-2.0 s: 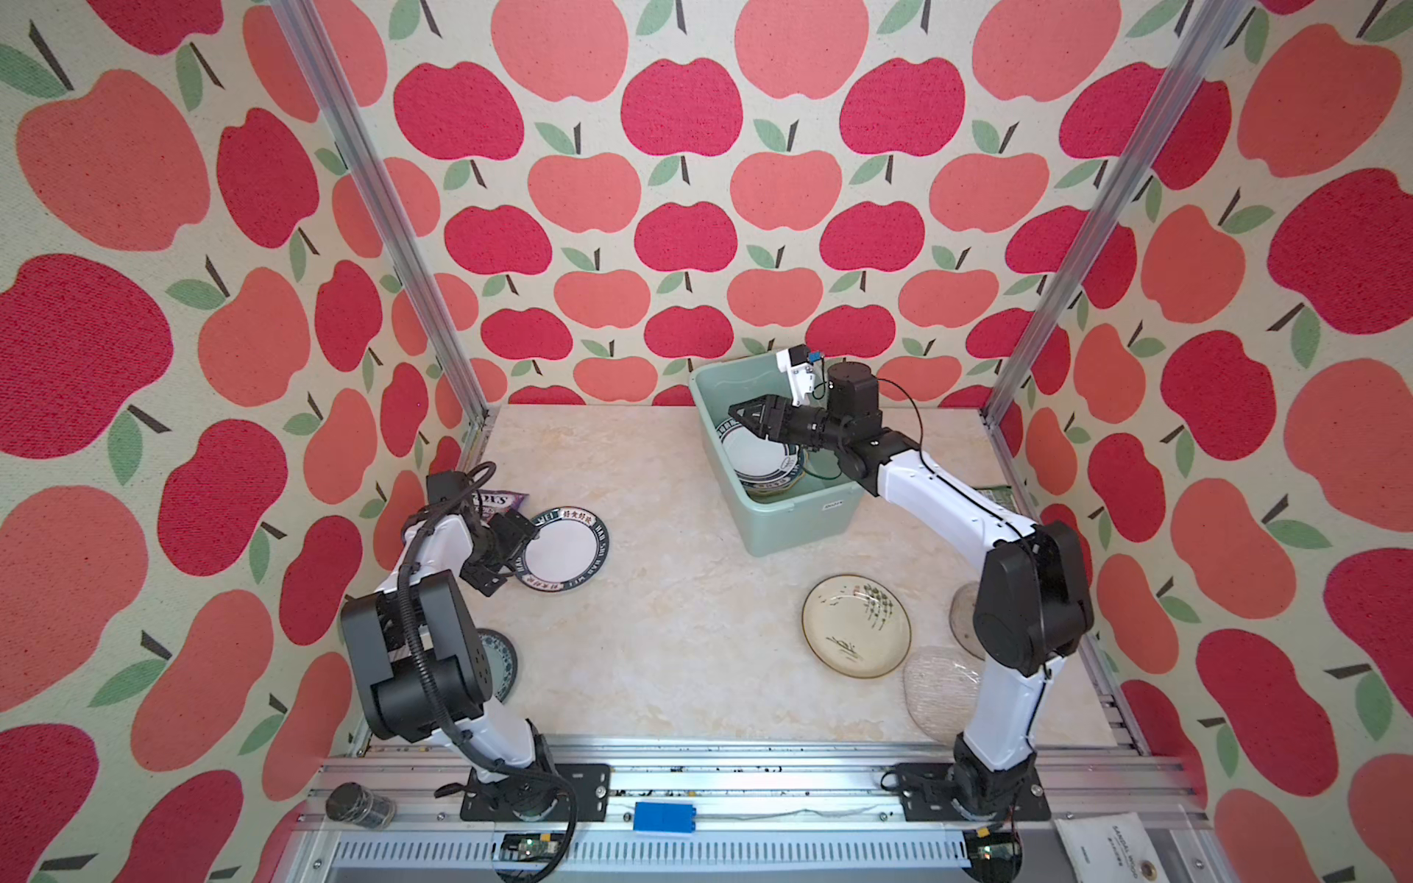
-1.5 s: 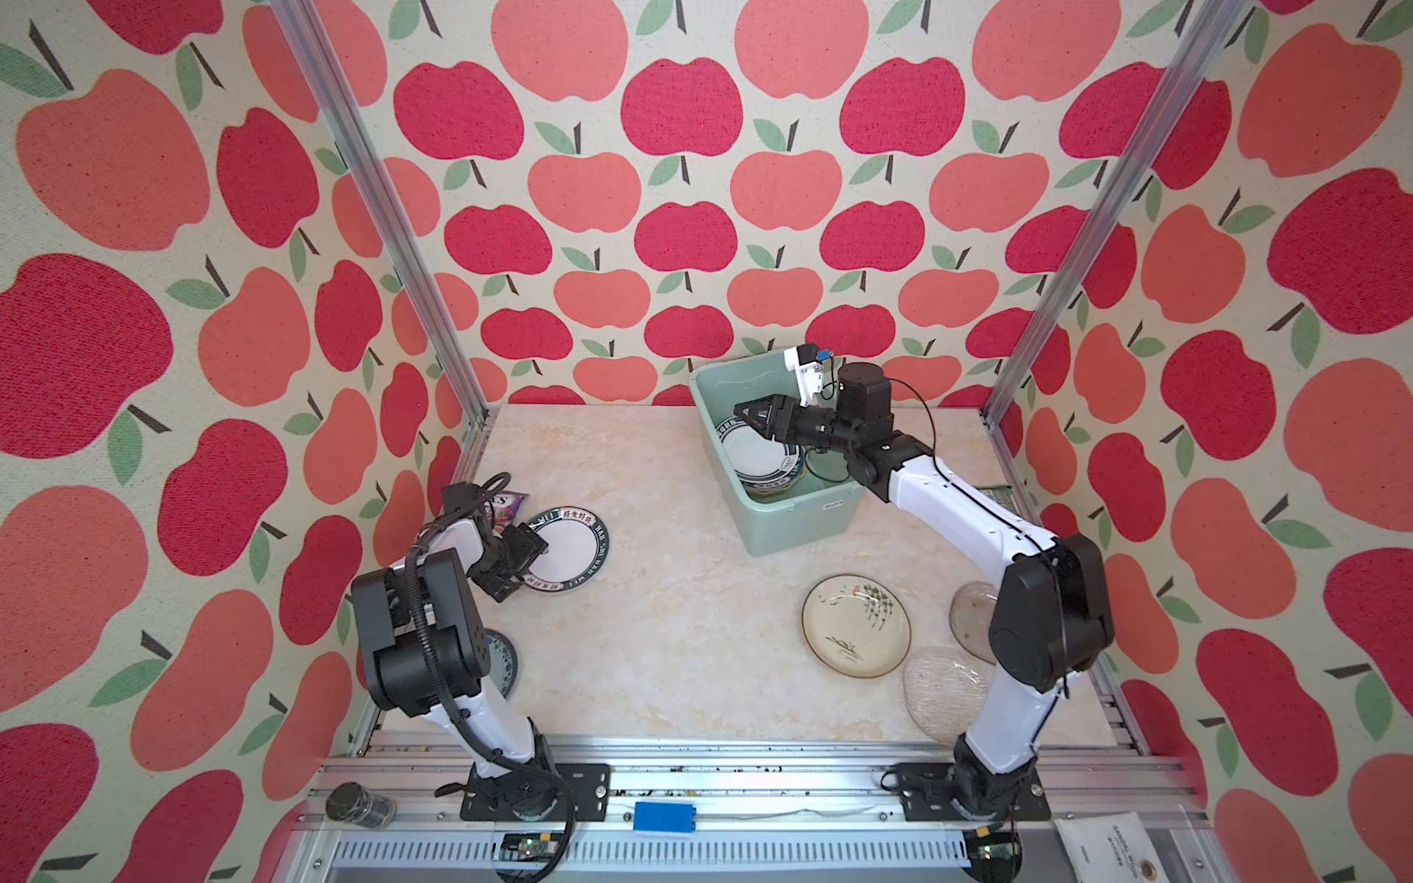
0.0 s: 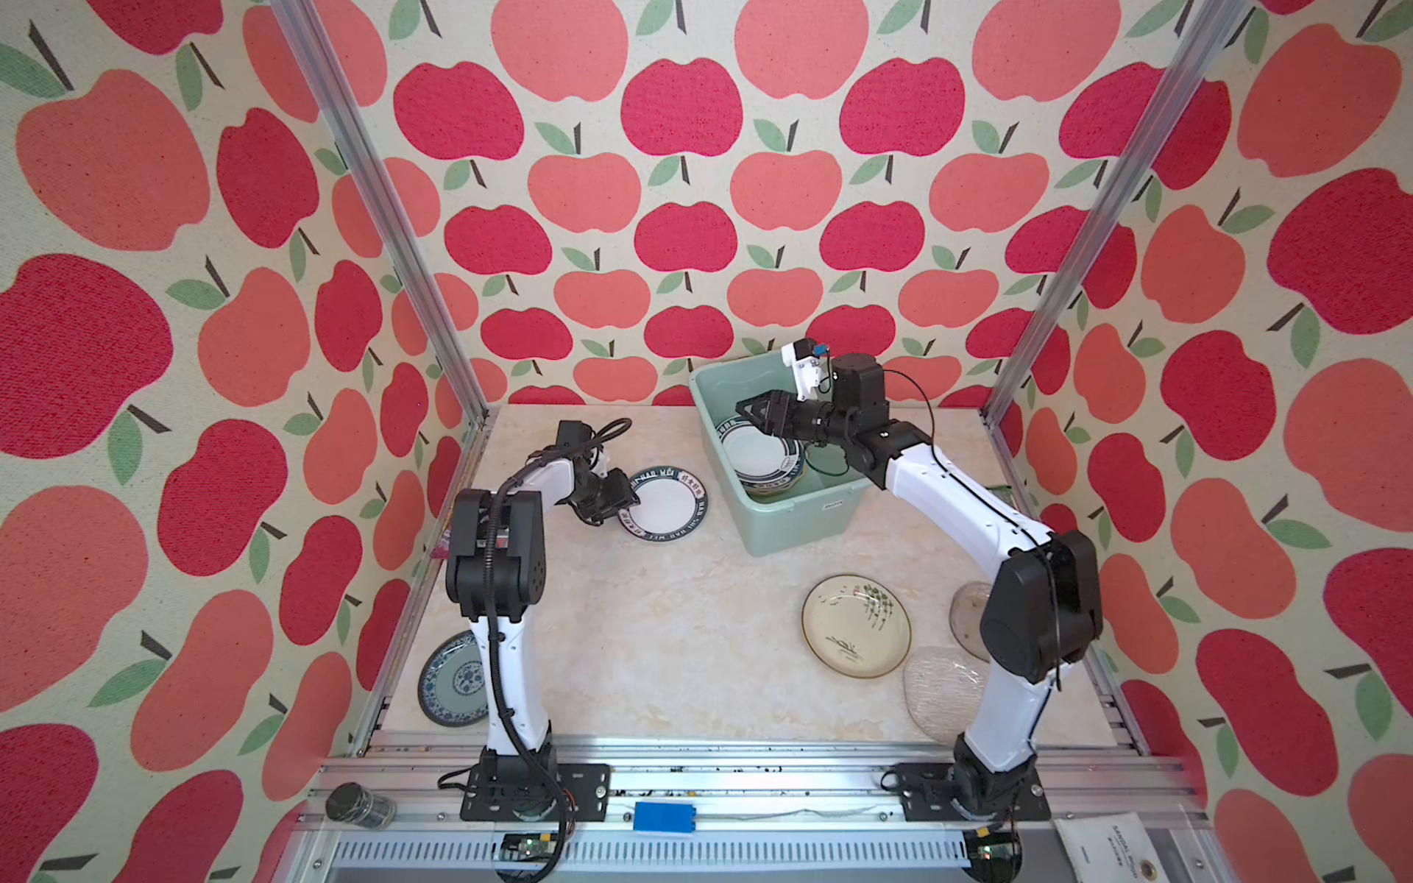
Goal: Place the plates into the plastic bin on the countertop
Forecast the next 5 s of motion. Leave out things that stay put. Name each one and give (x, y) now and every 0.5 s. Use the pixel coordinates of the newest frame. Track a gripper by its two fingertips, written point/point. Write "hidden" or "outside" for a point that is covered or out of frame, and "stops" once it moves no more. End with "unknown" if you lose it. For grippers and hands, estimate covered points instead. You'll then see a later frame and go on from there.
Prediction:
white plate with dark green lettered rim: (662, 503) (675, 501) (678, 500) (680, 499) (674, 495) (665, 488) (647, 437) (675, 419) (704, 422) (714, 422) (722, 415)
robot's left gripper: (621, 511)/(640, 502) (639, 505)/(653, 495) (642, 506)/(651, 497) (645, 496)/(651, 489) (645, 496)/(648, 493) (627, 490)/(629, 488) (588, 436)/(590, 434) (637, 409)/(639, 407) (659, 412)/(661, 411) (670, 408)/(671, 407) (672, 403)/(679, 399)
robot's right gripper: (738, 407)/(752, 410) (740, 412)/(753, 415) (741, 416)/(755, 420) (741, 419)/(755, 423) (740, 427)/(754, 431) (740, 428)/(754, 432) (759, 392)/(773, 395) (765, 376)/(777, 377) (757, 410)/(766, 414) stops

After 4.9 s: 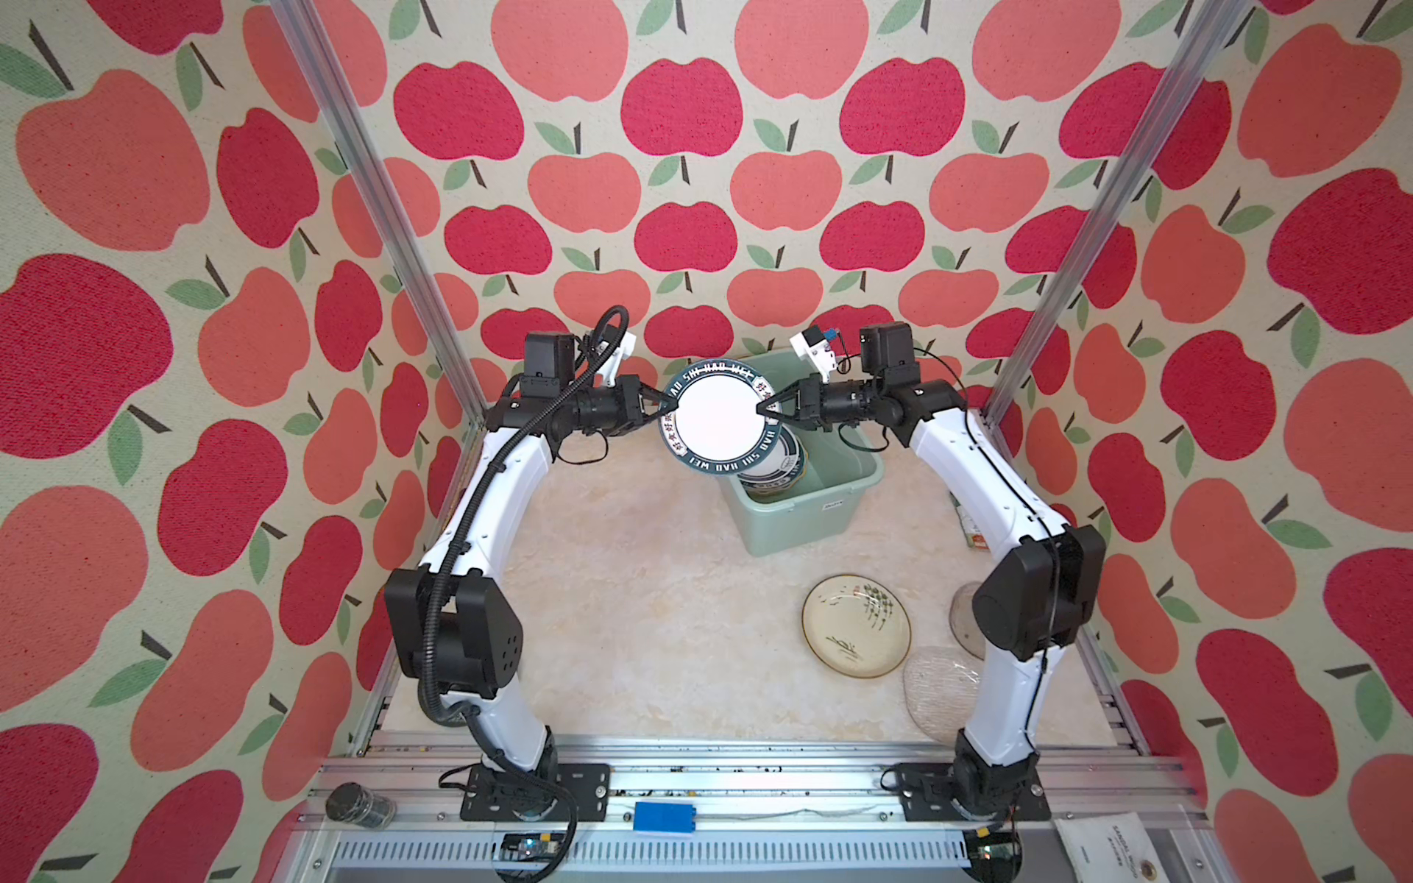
white plate with dark green lettered rim: (720, 417) (736, 402) (765, 391) (779, 414) (764, 437) (764, 433) (764, 433) (761, 438) (759, 444) stops
robot's left gripper: (674, 404)/(676, 403) (656, 393)/(677, 381) (619, 380)/(658, 369) stops
robot's right gripper: (757, 410)/(758, 410) (776, 398)/(777, 398) (803, 370)/(804, 371) (813, 405)/(814, 405) (787, 425)/(789, 425) (790, 421)/(792, 422) (786, 419)/(793, 421) (780, 430)/(795, 433) (780, 436)/(800, 440) (778, 456)/(802, 459) (773, 457)/(805, 458)

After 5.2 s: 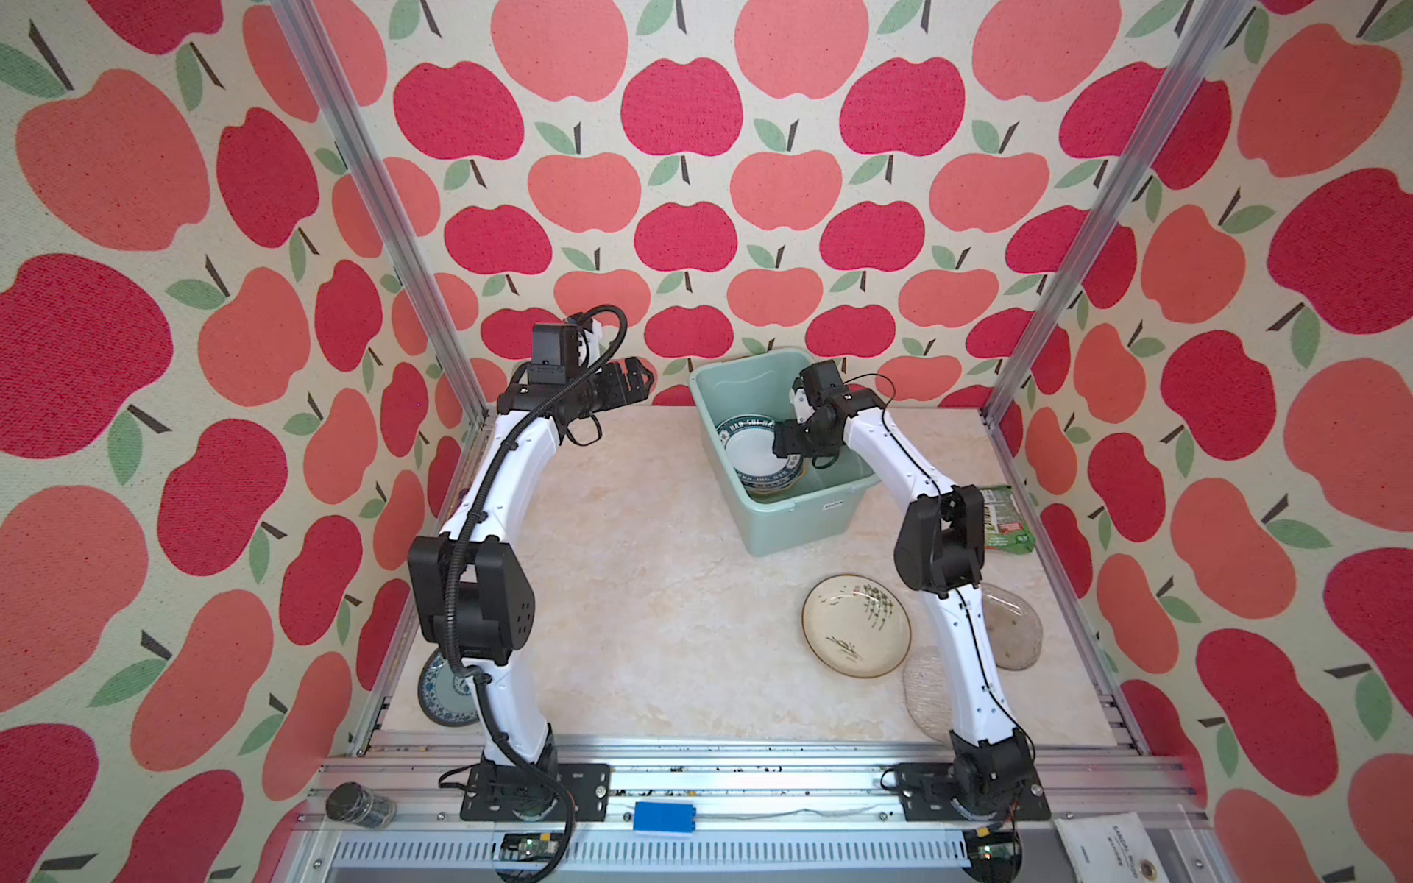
cream plate with plant motif: (854, 625) (854, 625) (854, 625) (854, 625) (854, 625) (854, 625) (854, 625) (845, 623) (802, 613) (781, 609) (764, 616)
robot's left gripper: (607, 390)/(652, 377) (533, 408)/(589, 391) (482, 482)/(532, 446) (528, 500)/(576, 469) (664, 505)/(714, 510) (699, 517)/(745, 537) (693, 518)/(739, 542) (684, 529)/(730, 556) (647, 522)/(695, 536) (653, 549)/(695, 546) (680, 591)/(710, 578)
robot's right gripper: (775, 449)/(807, 449) (778, 394)/(808, 388) (749, 373)/(772, 366) (755, 404)/(778, 398) (862, 444)/(895, 442) (899, 564)/(941, 573) (877, 617)/(919, 627) (868, 627)/(901, 637) (822, 623)/(844, 630) (815, 620)/(822, 623) (802, 623)/(805, 624)

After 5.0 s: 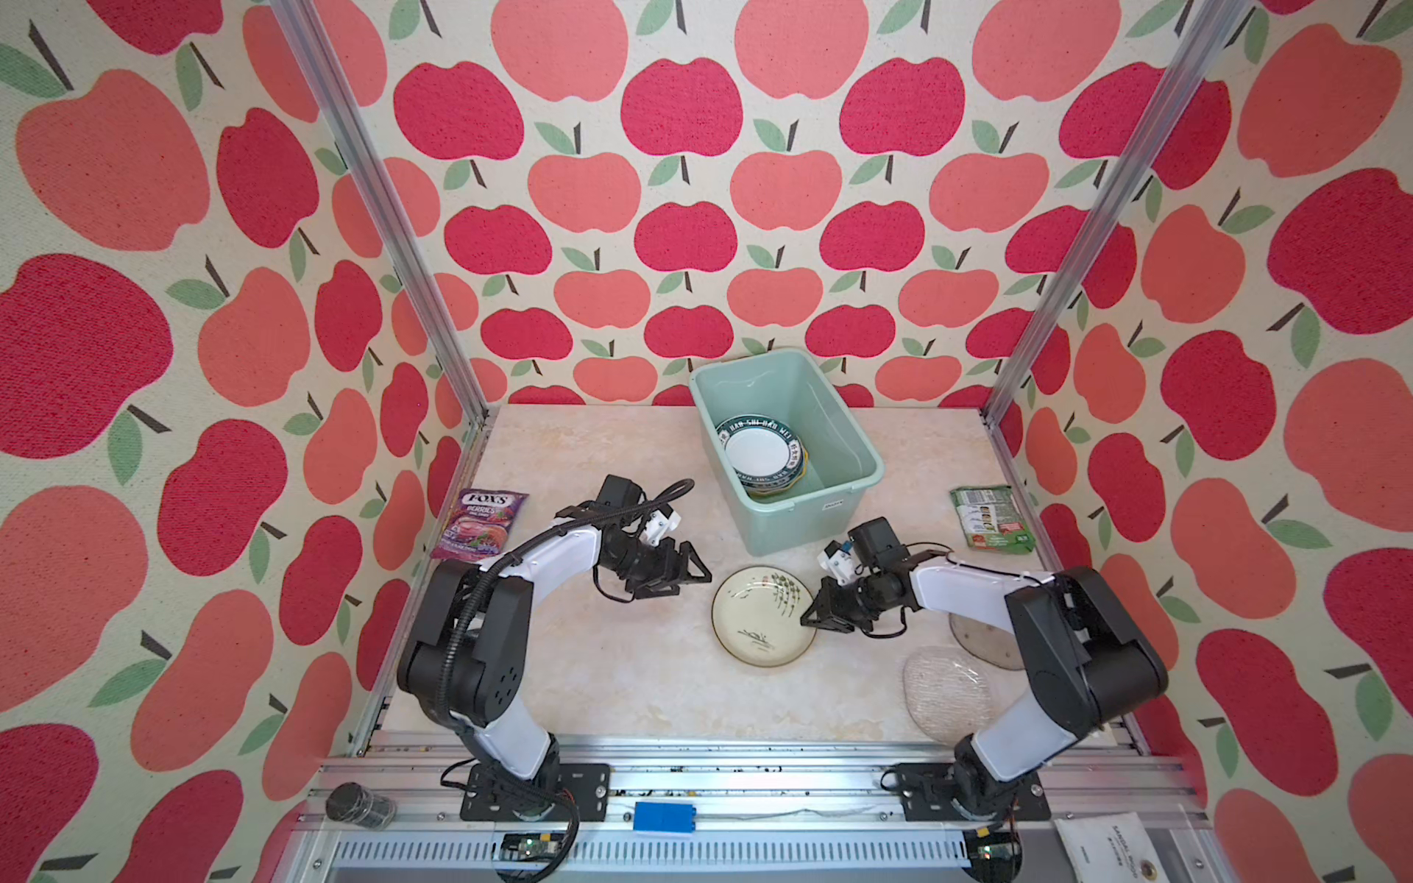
cream plate with plant motif: (764, 616) (753, 621) (747, 621) (741, 615) (737, 611) (742, 611) (762, 607) (791, 599) (805, 548) (788, 411) (788, 373)
robot's left gripper: (680, 591)/(710, 578) (702, 606)/(724, 598) (704, 604)/(711, 601) (697, 608)/(701, 607) (692, 612)/(696, 611) (694, 610)/(698, 609) (671, 581)/(695, 573) (598, 491)/(625, 474) (606, 399)/(638, 386) (669, 375)/(708, 387) (671, 417)/(709, 438)
robot's right gripper: (802, 623)/(805, 624) (790, 628)/(792, 629) (783, 627)/(785, 628) (769, 619)/(781, 625) (756, 619)/(764, 626) (761, 618)/(765, 622) (776, 625)/(782, 628) (813, 622)/(819, 622) (839, 524)/(845, 523) (810, 415)/(816, 418) (807, 382)/(813, 387)

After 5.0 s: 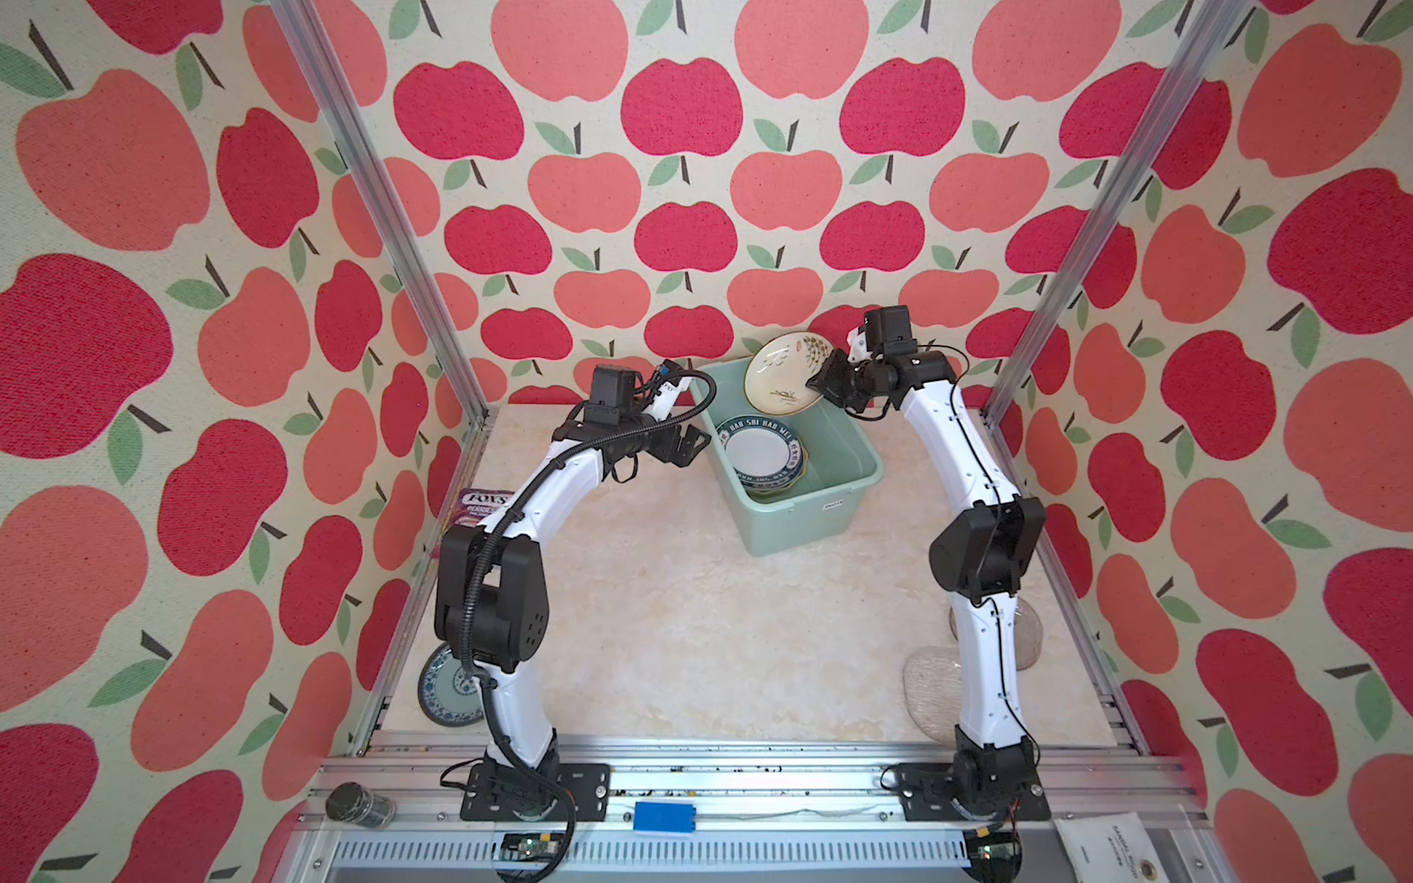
cream plate with plant motif: (788, 373) (755, 404) (757, 415) (757, 430) (755, 434) (755, 438) stops
robot's left gripper: (671, 417)/(709, 438) (661, 403)/(701, 428) (640, 411)/(684, 439) (633, 413)/(678, 440) (633, 414)/(677, 441) (637, 416)/(681, 443) (643, 412)/(686, 440) (611, 402)/(662, 419) (534, 412)/(593, 409) (466, 492)/(521, 454) (429, 611)/(470, 547)
robot's right gripper: (807, 382)/(813, 387) (773, 408)/(779, 413) (777, 419)/(782, 425) (772, 436)/(777, 442) (769, 433)/(778, 444) (766, 454)/(777, 466) (760, 449)/(777, 470) (767, 446)/(792, 469) (783, 415)/(813, 436) (712, 392)/(737, 393) (591, 488)/(607, 469)

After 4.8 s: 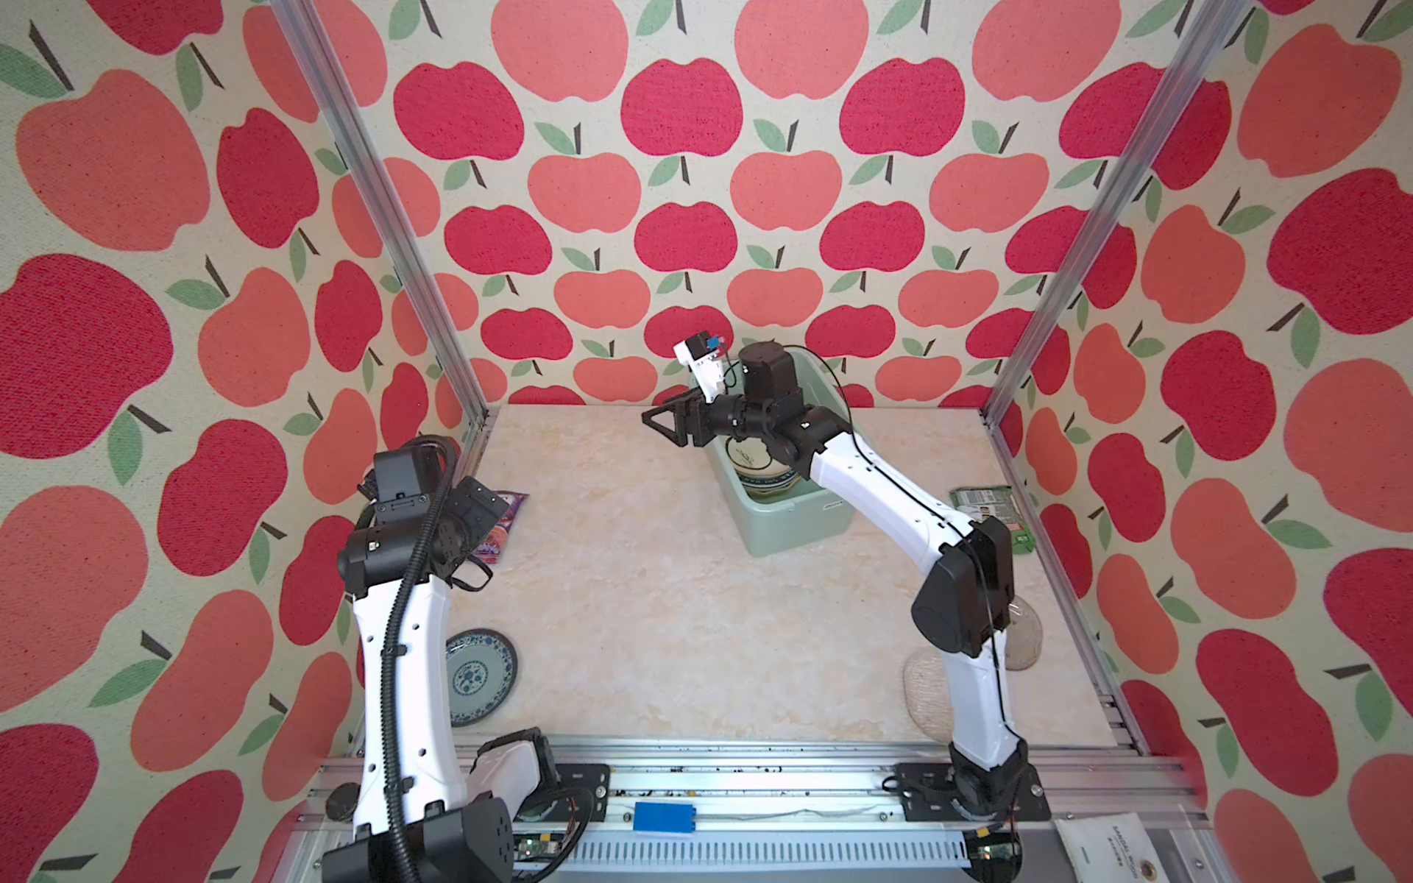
small blue patterned plate: (466, 678) (466, 678) (466, 678) (466, 678) (467, 676) (468, 673) (470, 670) (489, 639) (514, 598) (533, 569) (537, 561)
robot's left gripper: (442, 559)/(487, 504) (419, 668)/(462, 604) (431, 746)/(460, 685) (437, 730)/(458, 665) (439, 724)/(458, 660) (443, 716)/(461, 653) (455, 696)/(480, 637) (475, 665)/(503, 611) (510, 607)/(543, 562) (570, 546)/(600, 506) (549, 524)/(578, 480)
robot's right gripper: (643, 418)/(663, 406) (575, 548)/(589, 529) (602, 529)/(617, 508) (625, 516)/(642, 499) (631, 503)/(648, 487) (628, 499)/(646, 483) (631, 502)/(648, 487) (638, 509)/(655, 496) (645, 511)/(664, 496) (657, 505)/(679, 492) (648, 486)/(670, 474)

